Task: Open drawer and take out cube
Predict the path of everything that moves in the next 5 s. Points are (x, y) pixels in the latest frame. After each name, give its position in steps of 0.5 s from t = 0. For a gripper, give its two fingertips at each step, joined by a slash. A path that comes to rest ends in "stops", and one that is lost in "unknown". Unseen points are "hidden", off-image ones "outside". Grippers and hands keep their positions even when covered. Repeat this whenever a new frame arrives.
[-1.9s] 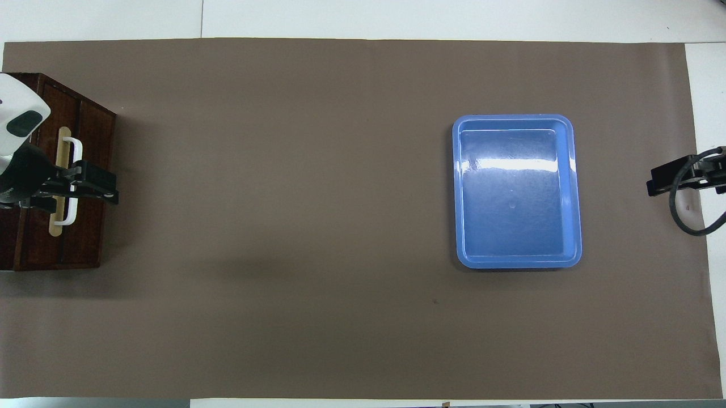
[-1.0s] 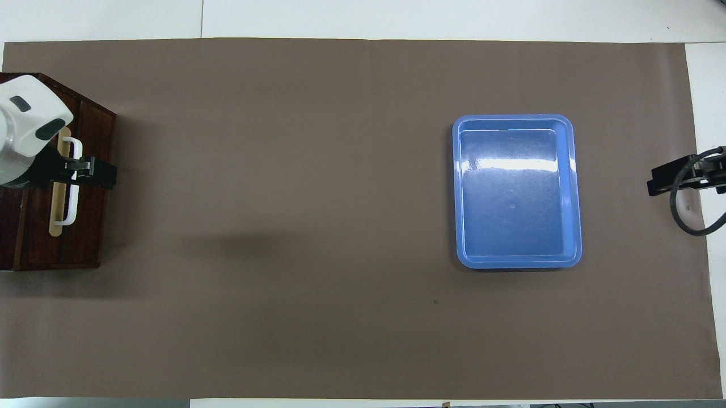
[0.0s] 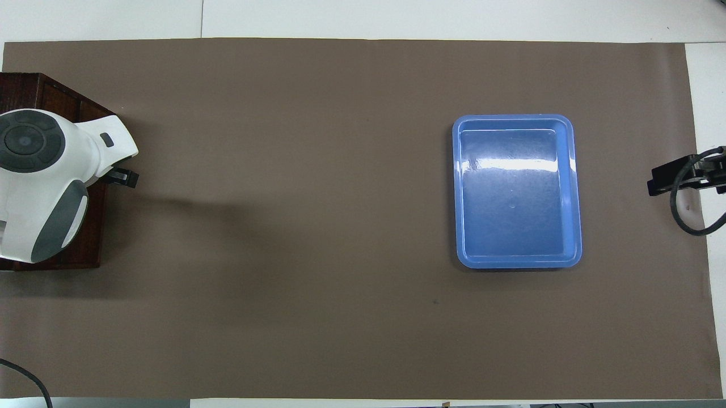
wooden drawer with white handle: (23, 177) (23, 177) (61, 176) (87, 176) stops
robot's left gripper: (120, 177)/(67, 163) (118, 184)/(68, 171) (175, 180)/(126, 172) (206, 183)/(158, 180) (143, 151)/(85, 162) (98, 165)/(49, 188) (98, 182)/(54, 211) (104, 177)/(67, 208) (104, 175)/(79, 201) (98, 169)/(68, 198) (92, 172)/(72, 192)
robot's right gripper: (718, 186)/(654, 188) (720, 186)/(656, 188) (720, 186)/(656, 188) (720, 186)/(656, 188) (720, 187)/(656, 188) (686, 204)/(625, 195) (561, 228)/(518, 192) (432, 242)/(410, 199) (402, 254)/(385, 209) stops

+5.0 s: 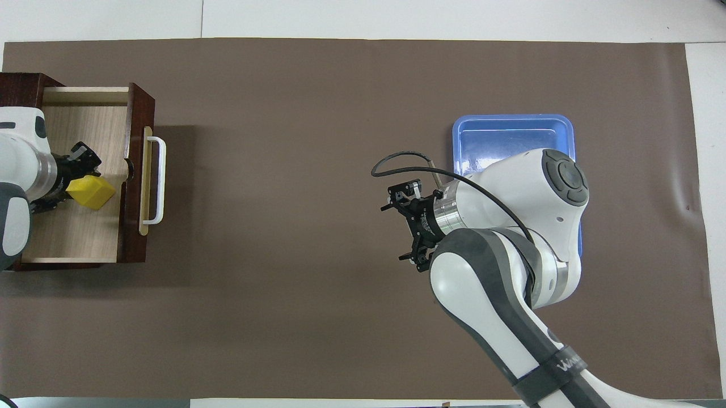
yellow cube: (90, 192) (69, 169) (175, 164) (253, 179) (298, 194) (332, 206) (329, 209) (333, 213) (334, 214) (333, 213) (332, 207)
robot's left gripper: (92, 172)/(72, 192) (78, 145)/(57, 169) (178, 150)/(170, 179) (277, 179)/(281, 206) (296, 188)/(302, 215) (313, 196)/(319, 223) stops
robot's right gripper: (402, 254)/(385, 210) (403, 253)/(386, 209) (404, 252)/(387, 208) (401, 253)/(385, 208) (394, 256)/(381, 212) (358, 246)/(346, 201) (350, 245)/(340, 199) (346, 233)/(337, 187) (342, 238)/(332, 192) (334, 229)/(328, 201) (333, 225)/(328, 198)

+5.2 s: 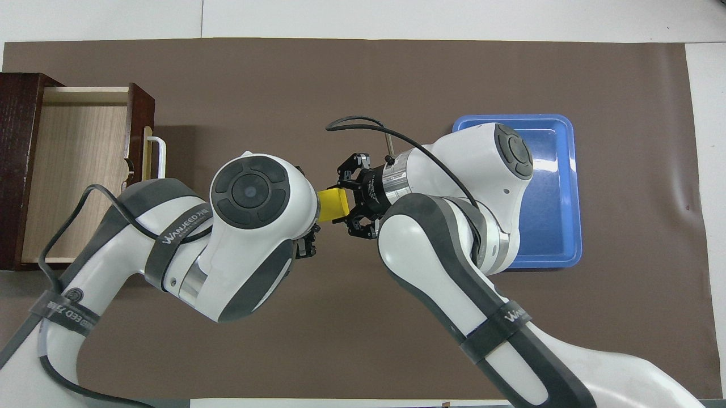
wooden drawer with white handle: (88, 176) (88, 176) (58, 176) (27, 177) stops
yellow cube: (331, 204) (400, 162) (486, 146) (535, 156) (546, 167) (543, 173) stops
robot's left gripper: (304, 196)/(310, 233) (198, 157)/(201, 204) (113, 147)/(104, 193) (56, 146)/(44, 192) (83, 154)/(56, 198) (96, 189)/(40, 216) (126, 199)/(69, 214) (129, 200)/(71, 211) (127, 199)/(69, 211) (124, 198)/(65, 209) (113, 200)/(53, 210)
robot's right gripper: (336, 219)/(331, 192) (380, 187)/(377, 159) (490, 156)/(488, 129) (530, 171)/(527, 146) (543, 180)/(540, 156) (539, 185)/(536, 163) (541, 188)/(537, 157) (541, 192)/(535, 153) (577, 194)/(557, 150) (656, 189)/(603, 170) (701, 172)/(642, 186)

